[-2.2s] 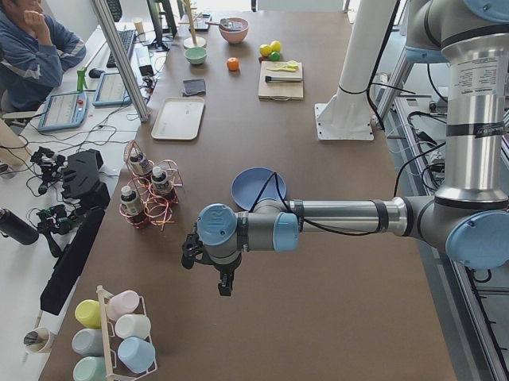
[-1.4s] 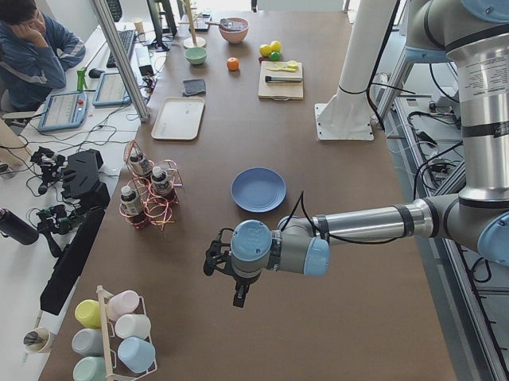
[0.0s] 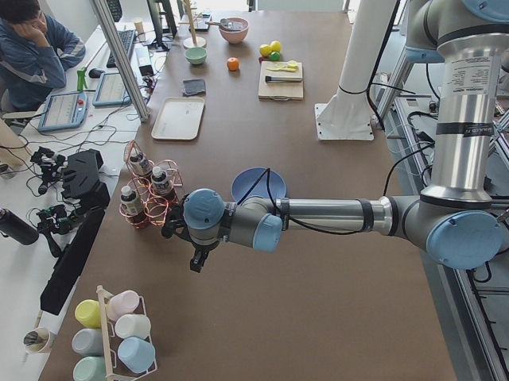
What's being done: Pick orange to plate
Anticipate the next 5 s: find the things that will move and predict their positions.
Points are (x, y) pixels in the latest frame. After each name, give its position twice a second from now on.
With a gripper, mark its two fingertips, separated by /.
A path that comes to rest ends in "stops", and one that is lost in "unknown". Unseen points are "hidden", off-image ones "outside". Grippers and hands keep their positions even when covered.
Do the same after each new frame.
blue plate: (258, 190) (258, 190) (258, 190) (258, 190) (258, 190) (259, 188) (256, 170) (252, 147) (248, 123) (247, 117) (247, 115)
robot's left gripper: (201, 263)/(213, 236) (208, 242)/(219, 216) (229, 232)/(236, 210) (244, 221)/(249, 201) (250, 219)/(253, 205) (253, 214)/(255, 209) (250, 200)/(250, 199) (236, 164)/(236, 163) (244, 140)/(244, 139) (246, 132)/(246, 131) (234, 144)/(235, 131)
robot's right gripper: (251, 13)/(250, 7) (246, 27)/(245, 20) (245, 39)/(246, 33) stops

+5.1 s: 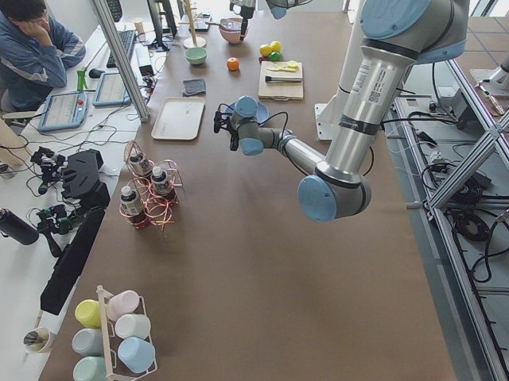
orange: (233, 64) (233, 64) (233, 64) (233, 64) (233, 64) (233, 64) (232, 66) (231, 68) (240, 89) (248, 107) (250, 112)
robot's left gripper: (232, 149)/(233, 134) (212, 195)/(218, 173) (205, 246)/(213, 220) (216, 272)/(224, 245) (217, 272)/(225, 246) (218, 272)/(225, 245) (218, 273)/(225, 246) (220, 275)/(227, 248) (229, 281)/(234, 254) (233, 284)/(238, 256) (234, 283)/(239, 255)
robot's right gripper: (243, 41)/(244, 35) (238, 47)/(239, 40) (233, 54)/(234, 46) (231, 62)/(231, 53) (234, 66)/(234, 57) (234, 69)/(234, 61) (233, 71)/(234, 64) (230, 73)/(232, 67) (238, 96)/(242, 88) (245, 116)/(250, 108) (246, 119)/(251, 111)

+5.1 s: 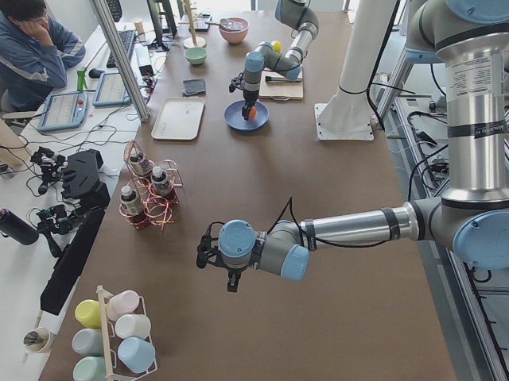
robot's left gripper: (234, 283)/(239, 255) (234, 284)/(239, 256) (239, 288)/(243, 260) (243, 279)/(244, 251) (246, 273)/(247, 245) (244, 278)/(245, 250) (242, 277)/(244, 249) (238, 274)/(240, 246) stops
robot's right gripper: (247, 119)/(252, 111) (240, 113)/(247, 103) (220, 77)/(225, 68) (223, 39)/(224, 31) (233, 20)/(233, 12) (246, 14)/(246, 6) (252, 12)/(253, 4) stops

